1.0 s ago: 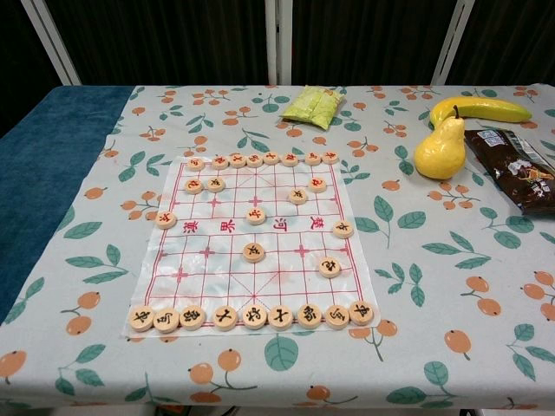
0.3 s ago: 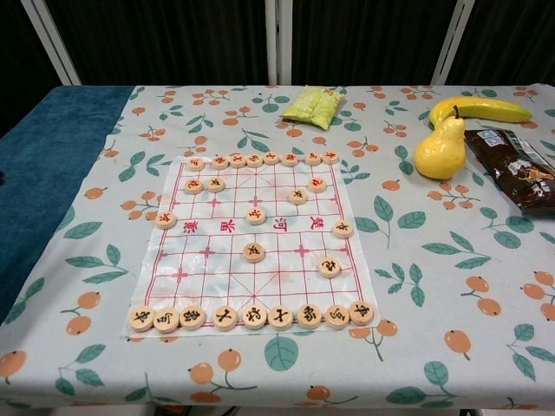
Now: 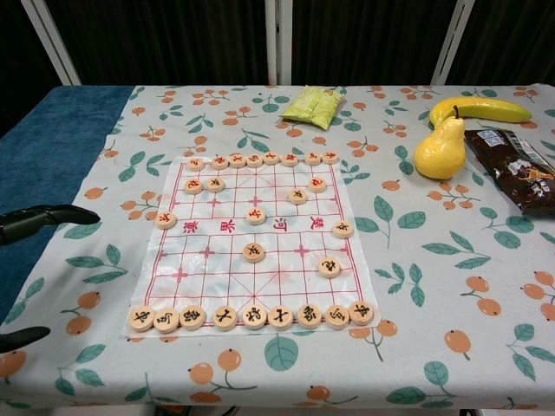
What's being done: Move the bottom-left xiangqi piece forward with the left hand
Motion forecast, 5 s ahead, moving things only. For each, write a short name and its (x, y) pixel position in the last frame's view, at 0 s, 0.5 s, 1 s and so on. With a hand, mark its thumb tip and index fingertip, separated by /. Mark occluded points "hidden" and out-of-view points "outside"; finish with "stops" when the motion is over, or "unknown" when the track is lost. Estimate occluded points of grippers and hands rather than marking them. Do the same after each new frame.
wooden xiangqi piece with black chariot character: (141, 318) (141, 318) (141, 318) (141, 318) (142, 317) (142, 317) (140, 319) (136, 286) (144, 245) (161, 233) (164, 233)
left robot hand: (49, 331)/(98, 219) (94, 333)/(132, 263) (127, 345)/(160, 287) (133, 341)/(160, 292) (135, 334)/(160, 295) (135, 332)/(154, 300) (134, 333)/(147, 305) (131, 301)/(143, 273) (140, 258)/(151, 233) (157, 244)/(167, 222) (160, 244)/(169, 222)

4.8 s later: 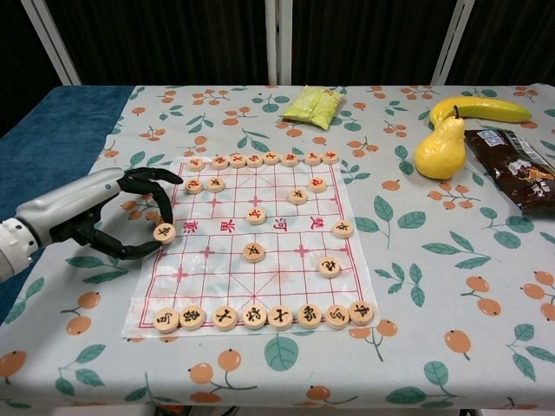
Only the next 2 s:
left robot hand: (160, 244)/(169, 223) (160, 244)/(169, 222) (155, 241)/(165, 219) (152, 235)/(167, 208) outside

